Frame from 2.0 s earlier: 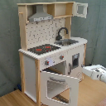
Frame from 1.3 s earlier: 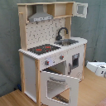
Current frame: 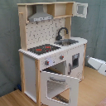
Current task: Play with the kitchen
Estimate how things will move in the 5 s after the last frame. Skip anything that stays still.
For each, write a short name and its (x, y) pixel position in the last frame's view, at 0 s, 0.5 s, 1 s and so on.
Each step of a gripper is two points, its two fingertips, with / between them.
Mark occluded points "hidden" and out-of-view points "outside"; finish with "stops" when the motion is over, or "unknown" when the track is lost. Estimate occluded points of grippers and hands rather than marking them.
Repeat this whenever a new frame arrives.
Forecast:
gripper: (87, 56)/(92, 58) (83, 59)/(87, 61) (79, 61)/(83, 64) (75, 64)/(79, 67) (71, 67)/(74, 70) (68, 71)/(70, 75) (66, 73)/(67, 79) (65, 76)/(65, 83) (64, 81)/(64, 88) (64, 85)/(64, 93) (64, 87)/(63, 96)

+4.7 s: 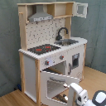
white oven door with window: (59, 91) (59, 91) (59, 91) (59, 91) (60, 90) (59, 88) (59, 86) (57, 84) (55, 82) (54, 81) (53, 81)
gripper: (64, 86)/(63, 94) (64, 87)/(62, 96) (62, 84)/(60, 94) (64, 81)/(61, 91) (69, 80)/(66, 89) (71, 76)/(68, 84) (69, 73)/(67, 81) (65, 70)/(64, 78) (63, 68)/(62, 76) (62, 65)/(62, 72) (65, 64)/(64, 72)

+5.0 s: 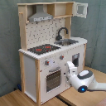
gripper: (65, 64)/(64, 72) (67, 64)/(67, 72) (67, 63)/(68, 71) (66, 62)/(68, 69) (64, 62)/(67, 68) (61, 63)/(65, 68) (57, 64)/(62, 67) (54, 65)/(60, 67) (51, 66)/(58, 67) (49, 67)/(56, 66) (49, 65)/(56, 63)

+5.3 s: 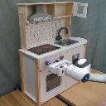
gripper: (49, 63)/(55, 61) (49, 65)/(55, 62) (47, 65)/(53, 62) (44, 65)/(50, 61) (47, 63)/(47, 63) stops

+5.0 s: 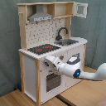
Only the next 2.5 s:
gripper: (46, 63)/(46, 63) (46, 63)/(46, 63) (46, 63)/(46, 63) (46, 61)/(46, 65) (46, 62)/(48, 69) (47, 63)/(50, 69)

